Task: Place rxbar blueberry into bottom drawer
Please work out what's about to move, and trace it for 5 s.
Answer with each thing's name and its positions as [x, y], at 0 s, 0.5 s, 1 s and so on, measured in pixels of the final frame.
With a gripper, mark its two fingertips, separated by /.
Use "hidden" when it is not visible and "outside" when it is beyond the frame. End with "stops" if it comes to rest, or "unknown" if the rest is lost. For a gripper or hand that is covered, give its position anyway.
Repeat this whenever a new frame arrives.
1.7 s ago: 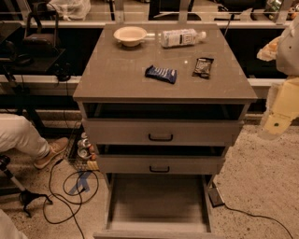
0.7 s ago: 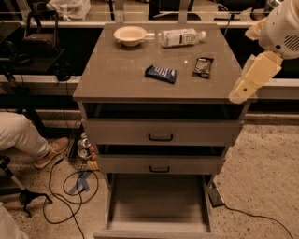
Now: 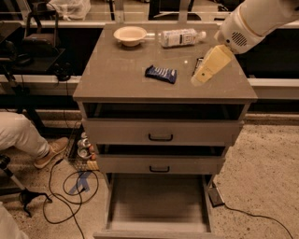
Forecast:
robot gripper with yellow fingers: [194, 83]/[200, 71] [186, 79]/[191, 67] [171, 75]/[177, 63] [156, 74]/[162, 62] [147, 77]/[152, 66] [145, 82]/[150, 71] [146, 86]/[151, 74] [149, 88]/[154, 75] [156, 85]/[161, 72] [158, 79]/[161, 72] [157, 78]/[160, 72]

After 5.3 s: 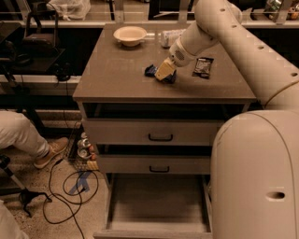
blue rxbar blueberry snack bar: [161, 74] [166, 73] [181, 70] [195, 70] [197, 74] [194, 116] [185, 145] [182, 150] [178, 163] [171, 178] [168, 190]
robot gripper with yellow fingers: [157, 78]/[160, 72] [163, 77]/[166, 71] [178, 74]/[180, 68] [192, 74]/[194, 68] [193, 78]/[195, 71] [191, 121]/[193, 114] [182, 149]/[184, 143] [180, 154]/[182, 147] [176, 168]/[178, 161] [169, 182]/[171, 176] [166, 193]/[168, 188]

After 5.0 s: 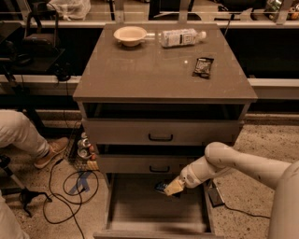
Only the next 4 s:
blue rxbar blueberry snack bar: [168, 190] [167, 198] [166, 202] [167, 203] [167, 203] [165, 204] [164, 205] [161, 212] [162, 216]
robot gripper with yellow fingers: [166, 193]/[168, 188] [165, 200]/[167, 196] [165, 204]/[167, 200] [166, 204]/[167, 200] [165, 205]/[166, 201] [163, 206]/[164, 202] [161, 207]/[163, 203] [163, 208]/[166, 201] [172, 208]/[174, 201]

